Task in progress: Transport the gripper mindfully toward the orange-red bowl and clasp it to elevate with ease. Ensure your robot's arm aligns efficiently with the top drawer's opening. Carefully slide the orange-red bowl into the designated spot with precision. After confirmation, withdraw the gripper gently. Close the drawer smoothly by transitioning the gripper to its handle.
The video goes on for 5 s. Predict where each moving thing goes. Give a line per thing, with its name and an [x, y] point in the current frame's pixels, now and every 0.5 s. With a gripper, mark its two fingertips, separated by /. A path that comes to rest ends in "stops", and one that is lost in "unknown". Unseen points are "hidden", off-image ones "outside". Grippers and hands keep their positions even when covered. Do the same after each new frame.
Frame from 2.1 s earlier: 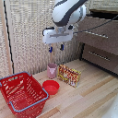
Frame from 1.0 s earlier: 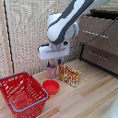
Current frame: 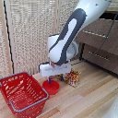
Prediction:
orange-red bowl: [51, 87] [51, 87] [51, 87] [50, 87] [47, 88] [46, 85] [46, 79] [47, 68] [47, 56] [47, 44] [49, 30]
gripper: [63, 80]/[52, 82] [62, 85]/[51, 87] [60, 88]/[49, 89] [59, 88]/[49, 89] [55, 89]/[53, 89] [54, 86]/[54, 86] [56, 77]/[55, 77] [56, 66]/[56, 67] [56, 55]/[56, 55] [56, 44]/[56, 44] [58, 31]/[57, 31]

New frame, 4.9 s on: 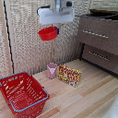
orange-red bowl: [48, 33] [53, 19] [61, 8] [71, 4] [80, 1] [88, 0] [97, 0] [102, 0] hidden hidden hidden
gripper: [57, 34]/[57, 34] [62, 20]/[62, 20] [70, 9]/[70, 9] [80, 5]/[80, 5] [91, 1]/[90, 1] outside outside [114, 1]/[114, 1] [115, 4]/[115, 4] [116, 6]/[111, 6] [116, 3]/[105, 2]

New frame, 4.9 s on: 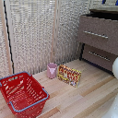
gripper: [116, 3]/[106, 3] [116, 2]/[103, 1] [115, 0]/outside outside outside outside outside outside/[101, 5] outside/[97, 10] [110, 0]/[98, 12] [106, 3]/[96, 17]

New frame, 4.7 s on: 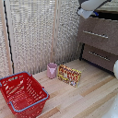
brown drawer with metal handle: [99, 32] [99, 32] [99, 32] [99, 32] [99, 32] [99, 32] [99, 32] [100, 31] [102, 30] [104, 29] [106, 28]
gripper: [109, 0]/[98, 13] [102, 7]/[94, 20] [94, 18]/[88, 30] [91, 26]/[88, 37] [93, 30]/[90, 41] [96, 32]/[93, 41] [95, 33]/[94, 35] [97, 31]/[96, 33] [100, 29]/[99, 30] [105, 28]/[104, 30] [108, 28]/[108, 29]

